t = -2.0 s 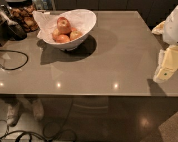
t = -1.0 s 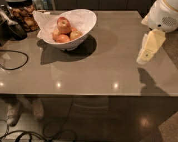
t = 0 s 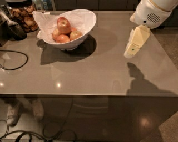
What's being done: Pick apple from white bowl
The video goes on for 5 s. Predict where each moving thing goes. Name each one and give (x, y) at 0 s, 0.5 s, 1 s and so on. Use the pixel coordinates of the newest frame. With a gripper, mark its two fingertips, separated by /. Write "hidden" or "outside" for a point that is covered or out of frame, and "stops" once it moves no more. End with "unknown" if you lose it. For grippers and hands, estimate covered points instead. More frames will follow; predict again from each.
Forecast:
robot gripper with yellow fingers: (127, 56)/(130, 20) (117, 51)/(121, 17) (106, 46)/(112, 15) (96, 41)/(102, 12) (85, 36)/(92, 9) (75, 31)/(82, 7) (70, 28)/(77, 4) (69, 30)/(77, 7) (67, 31)/(76, 11) (67, 32)/(75, 12) (65, 34)/(74, 14)

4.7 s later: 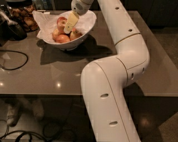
robot gripper with yellow fingers: (66, 32)/(75, 12) (65, 34)/(73, 14) (63, 36)/(72, 16) (62, 37)/(70, 17) (63, 37)/(70, 19) (63, 36)/(68, 22) (64, 35)/(67, 24) (64, 34)/(67, 25) (63, 26)/(65, 21) (61, 17)/(64, 14) (61, 15)/(63, 12)

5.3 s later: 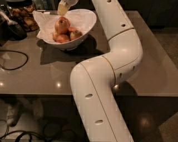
robot gripper with yellow fingers: (60, 15)/(62, 12) (60, 15)/(63, 12) (58, 21)/(67, 7) (56, 23)/(69, 3) (55, 23)/(69, 4) (55, 24)/(72, 7) (57, 26)/(75, 13) (58, 27)/(76, 17) (57, 28)/(77, 18) (55, 31)/(75, 22) (53, 34)/(72, 26)

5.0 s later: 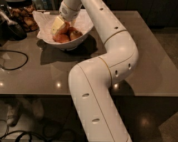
red-yellow apple: (61, 27) (62, 26) (62, 26) (62, 25) (62, 25) (62, 25) (63, 25) (61, 15) (60, 9) (58, 7) (56, 7)
robot gripper with yellow fingers: (53, 34)/(72, 26) (56, 34)/(71, 26) (57, 33)/(69, 25) (57, 33)/(69, 24) (57, 33)/(69, 24) (57, 33)/(69, 24) (57, 33)/(69, 24) (56, 23)/(67, 14) (55, 17)/(65, 7) (53, 14)/(63, 5) (50, 13)/(61, 4)

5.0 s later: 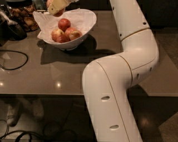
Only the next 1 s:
red-yellow apple: (56, 7) (57, 5) (60, 1)
robot gripper with yellow fingers: (50, 13)/(61, 4) (50, 10)/(62, 3) (52, 4)/(68, 0)

